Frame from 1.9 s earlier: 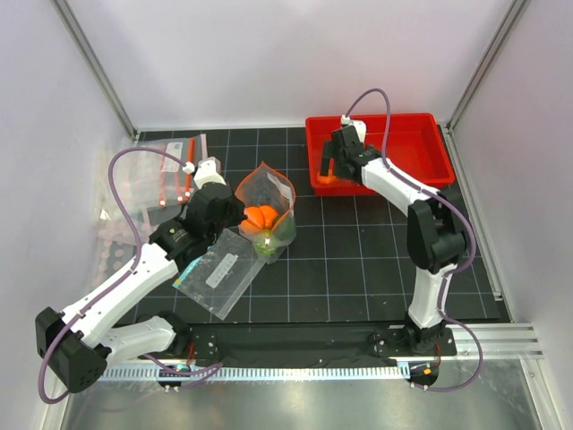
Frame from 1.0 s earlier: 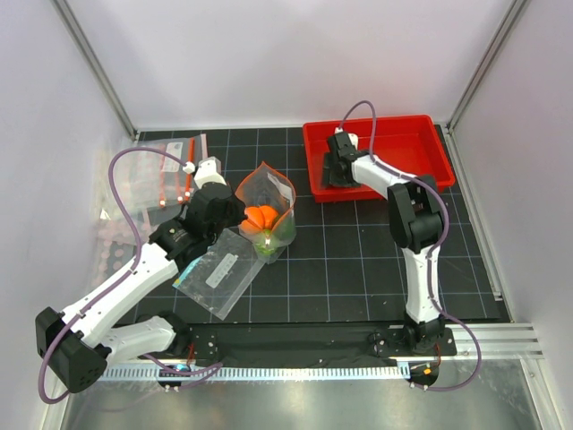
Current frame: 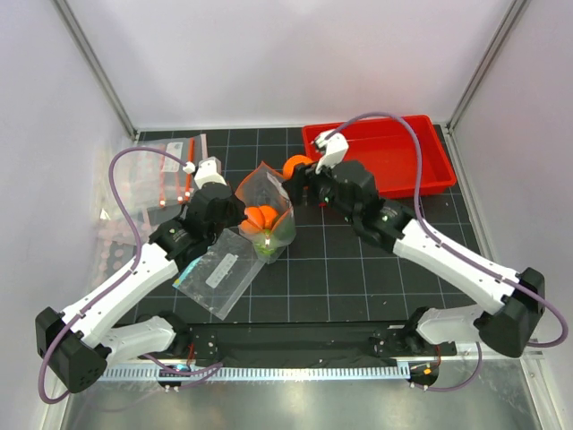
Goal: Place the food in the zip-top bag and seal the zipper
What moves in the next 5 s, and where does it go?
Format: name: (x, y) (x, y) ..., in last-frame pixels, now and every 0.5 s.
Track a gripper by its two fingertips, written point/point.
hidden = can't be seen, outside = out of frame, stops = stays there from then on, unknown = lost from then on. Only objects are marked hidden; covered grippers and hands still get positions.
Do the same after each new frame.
orange fruit: (298, 169) (265, 191) (268, 227) (269, 233) (276, 236) (295, 246) (300, 241) (302, 238) (303, 236) (300, 236) (280, 269)
orange fruit: (252, 219) (252, 219) (251, 218) (250, 218) (259, 222) (284, 230) (284, 227) (284, 225) (284, 224) (285, 224) (281, 255)
orange fruit: (267, 217) (267, 217) (267, 216) (267, 214) (276, 216) (294, 221) (297, 219) (298, 217) (298, 217) (300, 217) (300, 257)
light green fruit: (266, 244) (266, 244) (263, 245) (263, 245) (271, 249) (295, 257) (298, 254) (299, 252) (299, 252) (297, 253) (269, 285)
dark green fruit: (284, 230) (284, 230) (283, 231) (283, 230) (288, 228) (310, 241) (315, 237) (316, 234) (316, 233) (314, 235) (295, 278)
clear bag with orange zipper: (267, 212) (267, 212) (266, 214) (266, 214) (274, 216) (294, 223) (299, 219) (300, 216) (300, 216) (299, 215) (294, 251)
robot's left gripper: (242, 203)/(242, 203) (242, 203)/(242, 203) (242, 203)/(242, 203) (244, 204)/(244, 204) (261, 207)/(261, 207) (279, 216)/(292, 219) (268, 212)/(290, 225) (273, 241)/(296, 259) (292, 243)/(313, 258) (303, 238)/(303, 238) (285, 243)/(285, 243)
robot's right gripper: (286, 182)/(309, 174) (257, 209)/(279, 195) (263, 197)/(293, 182) (286, 205)/(306, 199) (297, 212)/(297, 212) (299, 210)/(299, 210) (316, 203)/(316, 203) (318, 200)/(318, 200) (318, 200)/(318, 200) (314, 199)/(325, 200) (302, 213)/(315, 199)

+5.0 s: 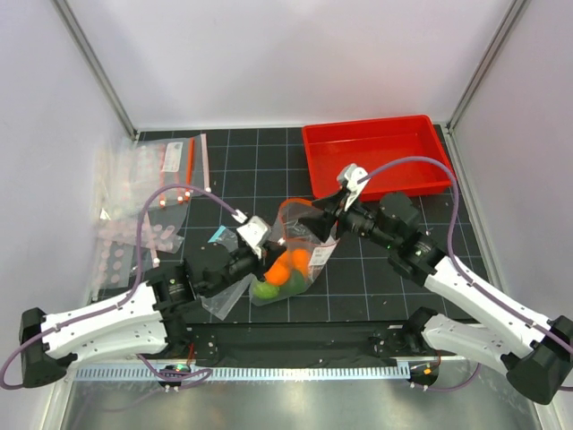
orange fruit: (278, 272) (282, 279) (284, 283) (281, 284) (259, 285) (228, 270) (208, 264) (215, 263) (225, 263) stops
orange fruit: (280, 258) (277, 259) (278, 260) (280, 262) (276, 272) (249, 258) (227, 250) (230, 251) (236, 249) stops
orange fruit: (300, 261) (302, 261) (303, 264) (302, 268) (299, 291) (275, 276) (254, 267) (255, 267) (262, 265) stops
light green fruit: (266, 288) (269, 293) (270, 294) (268, 294) (251, 296) (228, 282) (209, 276) (211, 278) (217, 276) stops
dark green fruit: (293, 282) (298, 286) (301, 288) (298, 290) (277, 301) (251, 285) (231, 276) (234, 279) (241, 279) stops
clear bag with orange zipper: (294, 254) (292, 263) (294, 266) (292, 270) (284, 282) (250, 267) (231, 257) (239, 258) (249, 258) stops
clear bag with blue zipper: (221, 271) (221, 271) (221, 271) (221, 271) (221, 271) (221, 271) (211, 272) stops
robot's left gripper: (286, 246)/(286, 246) (285, 267)/(285, 267) (288, 274)/(288, 274) (281, 271)/(281, 271) (257, 260)/(257, 260) (199, 242)/(199, 242) (182, 240)/(182, 240) (209, 236)/(212, 236) (228, 226)/(261, 237) (200, 206)/(238, 207) (180, 212)/(215, 209)
robot's right gripper: (300, 217)/(312, 202) (287, 260)/(287, 237) (284, 269)/(282, 260) (283, 266)/(283, 265) (282, 258)/(282, 258) (287, 242)/(287, 241) (306, 221)/(306, 221) (293, 219)/(312, 197) (317, 178)/(347, 180) (340, 180)/(371, 184) (336, 182)/(367, 185)

